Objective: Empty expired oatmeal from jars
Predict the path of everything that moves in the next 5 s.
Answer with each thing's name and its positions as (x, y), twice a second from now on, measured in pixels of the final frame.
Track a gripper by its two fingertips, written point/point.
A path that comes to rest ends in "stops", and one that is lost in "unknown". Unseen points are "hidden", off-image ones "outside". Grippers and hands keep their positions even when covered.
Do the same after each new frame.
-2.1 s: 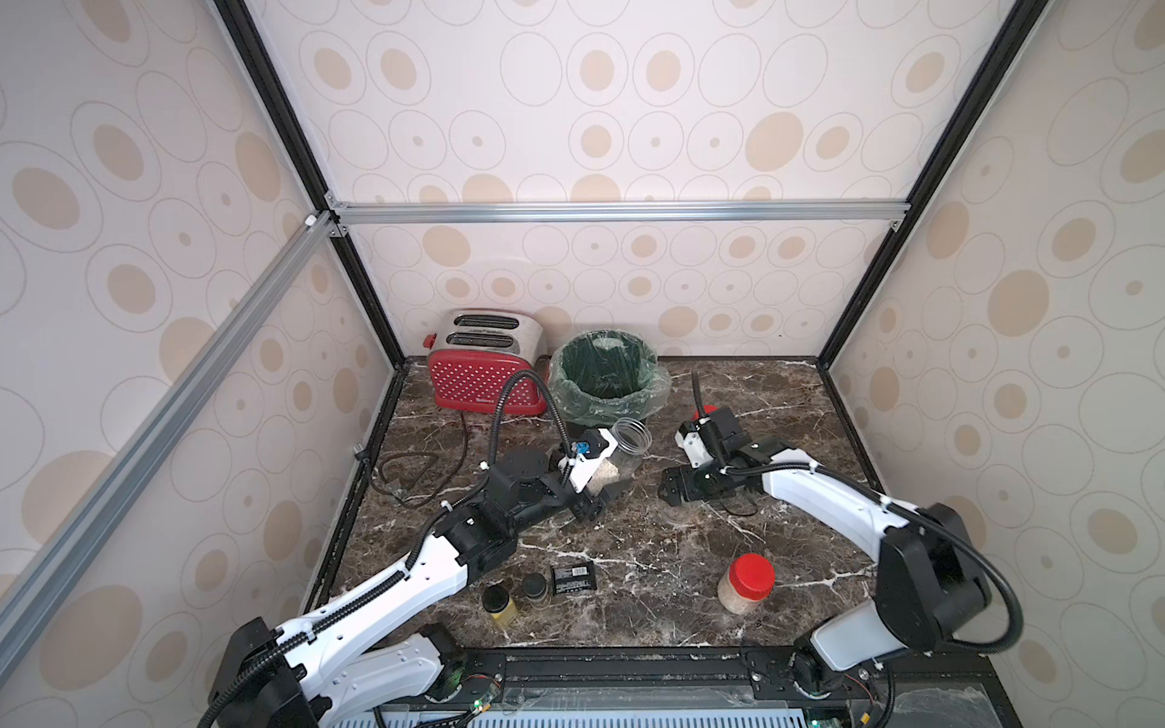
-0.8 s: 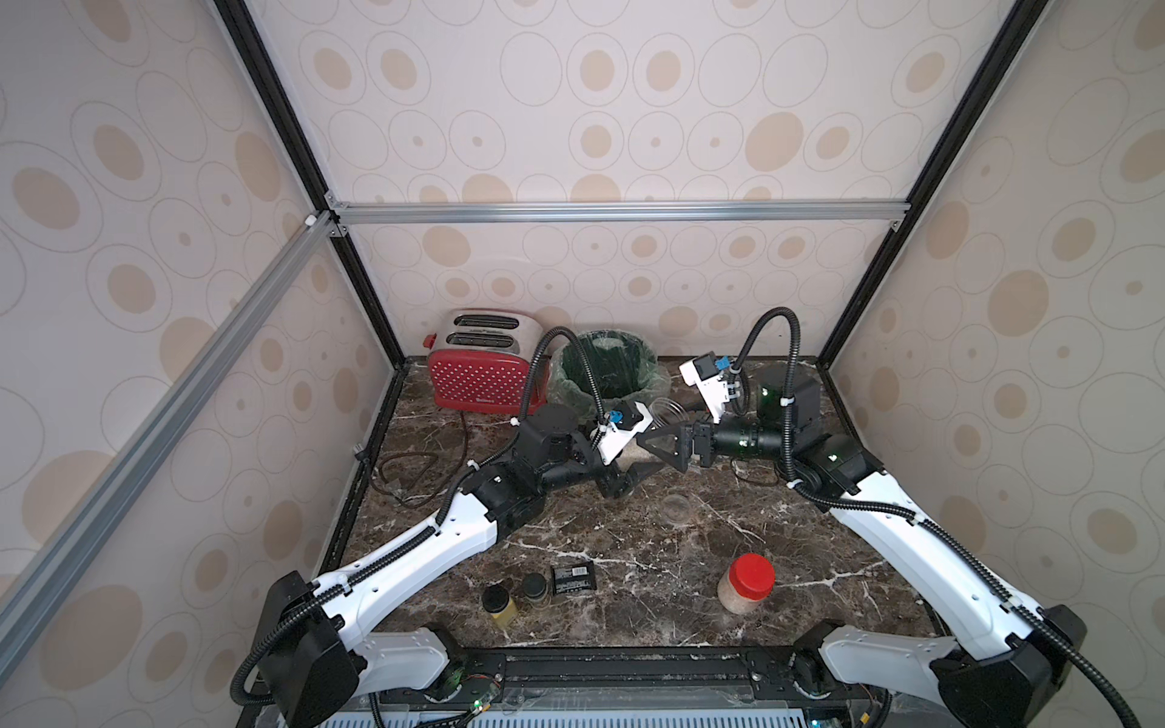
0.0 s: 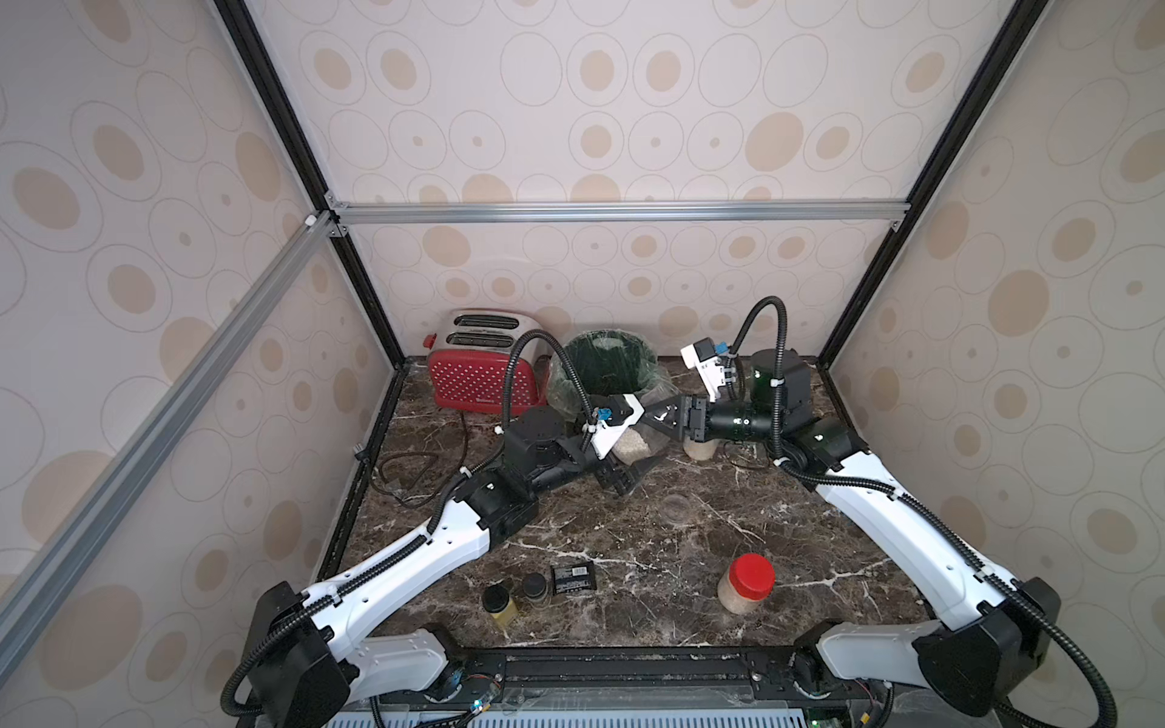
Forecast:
clear plastic jar: (648, 428) (650, 409) (650, 403) (646, 406) (635, 397) (626, 372) (620, 364) (611, 363) (605, 361) stops
robot's left gripper: (632, 405)/(665, 454) (628, 394)/(665, 441) (633, 390)/(662, 427) (630, 393)/(658, 429) (615, 402)/(645, 431) (591, 357)/(628, 377) (587, 377)/(624, 388) (575, 374)/(613, 378) (582, 384)/(619, 379) (596, 384)/(629, 370) (598, 382)/(630, 366)
robot's right gripper: (637, 414)/(652, 413) (644, 387)/(653, 395) (642, 382)/(649, 393) (641, 384)/(647, 395) (646, 412)/(657, 420) (664, 417)/(692, 409) (649, 400)/(684, 378) (642, 420)/(668, 383) (634, 415)/(656, 371) (627, 406)/(648, 359) (614, 395)/(630, 345)

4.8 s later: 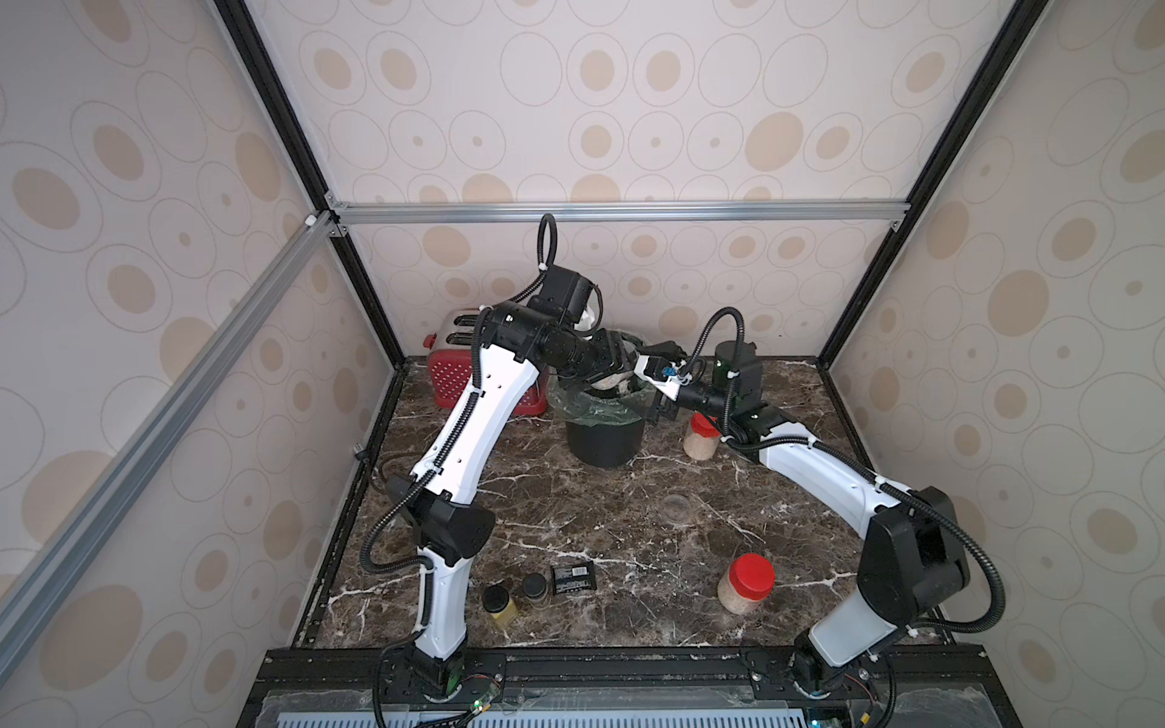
robot's left gripper: (599, 381)/(631, 365) (598, 385)/(631, 370) (596, 386)/(628, 371) (595, 386)/(628, 372) (592, 386)/(624, 372) (582, 387)/(615, 378) (573, 377)/(608, 374) stops
robot's right gripper: (619, 400)/(637, 350) (610, 389)/(623, 343) (606, 390)/(616, 345) (605, 389)/(612, 346) (605, 390)/(612, 349) (602, 395)/(608, 356) (598, 399)/(609, 350) (616, 392)/(635, 348) (650, 326)/(673, 323) (628, 319)/(654, 325) (616, 337)/(633, 340)

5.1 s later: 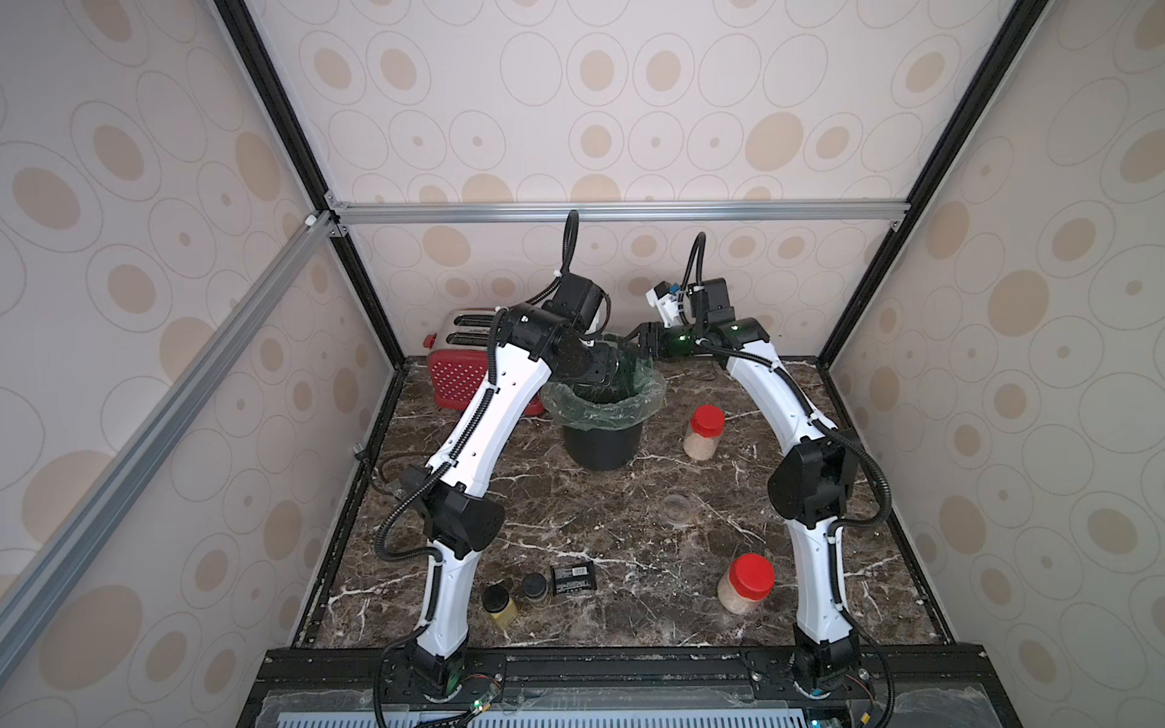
robot's left gripper: (575, 371)/(610, 374) (570, 373)/(605, 376) (567, 382)/(602, 385) (566, 377)/(602, 381) (565, 378)/(600, 386) (570, 378)/(605, 385) (569, 379)/(604, 386) (568, 379)/(606, 387) (559, 371)/(609, 380) (562, 364)/(611, 379) (547, 369)/(597, 388)
robot's right gripper: (618, 345)/(634, 349) (619, 368)/(635, 371) (625, 382)/(645, 378) (636, 424)/(647, 380) (604, 396)/(615, 344) (582, 396)/(590, 346) (582, 394)/(588, 352) (582, 394)/(588, 353) (582, 390)/(587, 350) (588, 387)/(594, 349) (584, 375)/(594, 341)

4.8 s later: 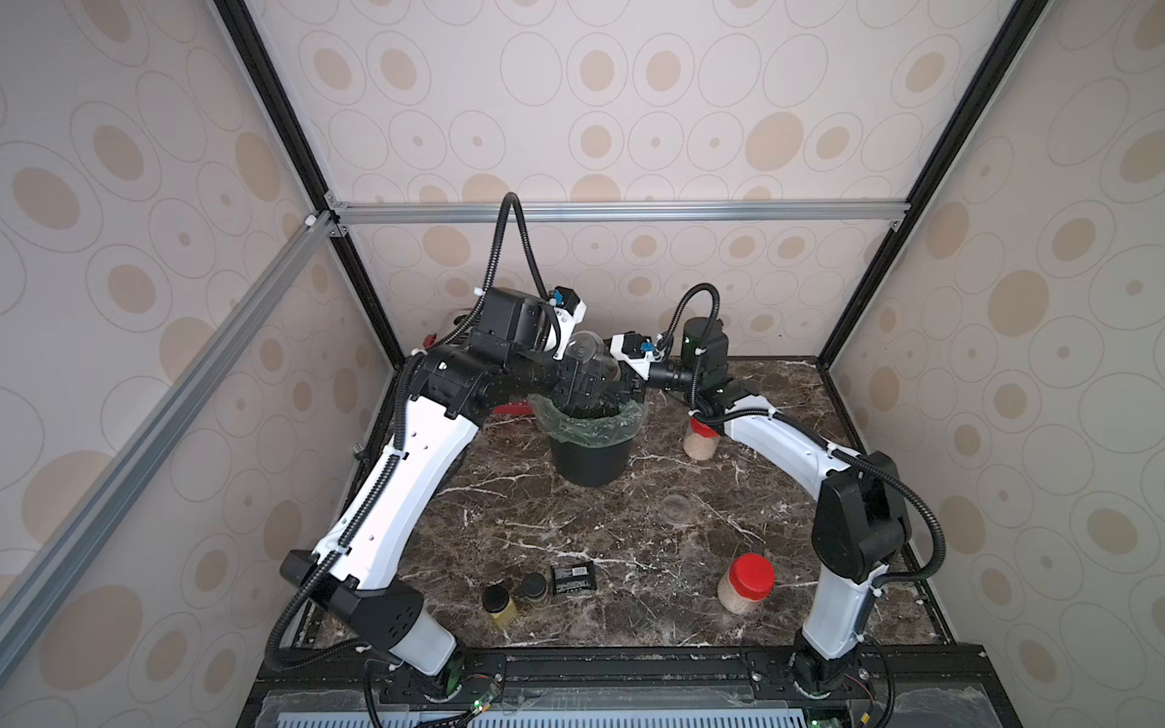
clear plastic jar: (584, 371) (590, 362) (596, 354) (595, 353) (594, 359) (588, 363) (581, 365) (580, 366) (584, 357) (596, 352) (591, 342)
robot's left gripper: (561, 362)/(609, 380) (547, 366)/(597, 384) (551, 367)/(601, 382) (556, 361)/(605, 375) (557, 360)/(605, 370) (554, 357)/(601, 366) (551, 360)/(598, 367) (562, 353)/(602, 356) (566, 350)/(597, 349) (588, 342)/(609, 323) (561, 329)/(572, 303)
robot's right gripper: (586, 382)/(594, 346) (582, 371)/(597, 343) (585, 356)/(603, 334) (583, 358)/(603, 342) (584, 363)/(605, 347) (582, 372)/(601, 352) (574, 383)/(587, 356) (571, 386)/(581, 357) (571, 383)/(583, 352) (610, 353)/(627, 348) (616, 336)/(623, 349)

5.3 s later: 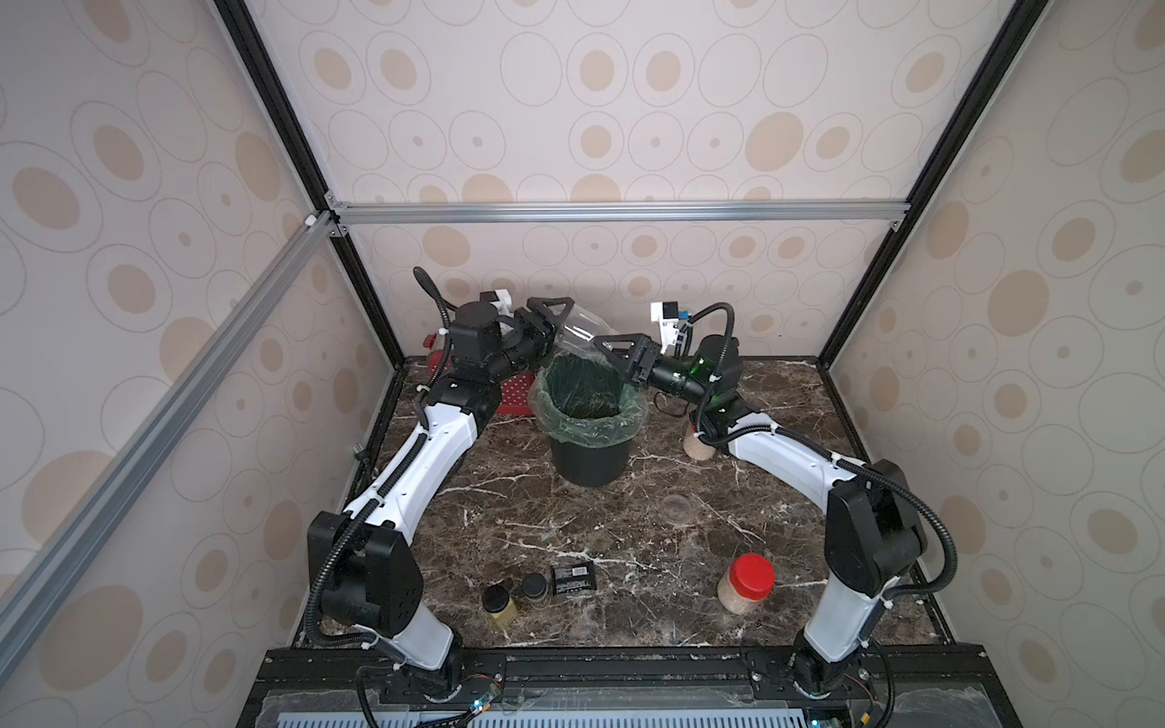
clear plastic jar: (584, 335) (582, 332) (580, 329) (579, 328) (595, 342) (647, 451) (666, 516) (671, 526) stops
robot's left gripper: (563, 330)/(571, 302) (563, 326)/(569, 298) (560, 326)/(566, 299) (557, 326)/(564, 298) (543, 351)/(564, 319) (552, 421)/(588, 404) (558, 429)/(593, 413) (562, 433)/(596, 416) (562, 434)/(597, 417) (567, 436)/(600, 419) (592, 433)/(623, 415)
robot's right gripper: (596, 340)/(603, 352) (584, 318)/(588, 328) (580, 319)/(584, 330) (578, 323)/(581, 332) (588, 333)/(594, 342) (659, 441)/(684, 432) (661, 522)/(691, 507) (657, 527)/(687, 510) (652, 528)/(686, 509) (647, 519)/(687, 495) (636, 450)/(672, 440)

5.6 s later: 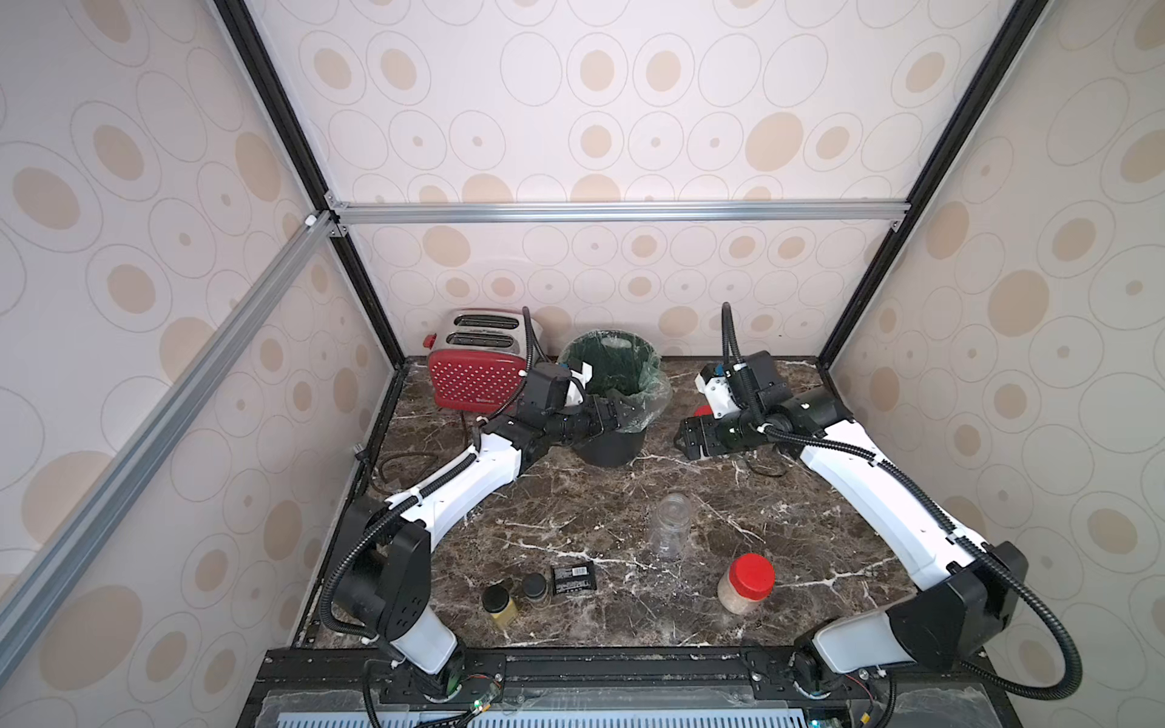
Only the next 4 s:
red-lidded oatmeal jar: (703, 433) (703, 433) (703, 433) (703, 434) (700, 437) (677, 447) (657, 452) stops
robot's left gripper: (607, 425)/(639, 409) (577, 429)/(618, 424) (579, 435)/(620, 431) (582, 435)/(622, 432) (602, 435)/(646, 455) (635, 449)/(669, 492) (638, 433)/(668, 472) (624, 437)/(656, 480) (626, 441)/(650, 475)
robot's right gripper: (676, 443)/(716, 437) (694, 429)/(741, 424) (693, 425)/(730, 422) (691, 423)/(720, 421) (706, 416)/(736, 415) (672, 443)/(695, 441) (658, 437)/(676, 437) stops

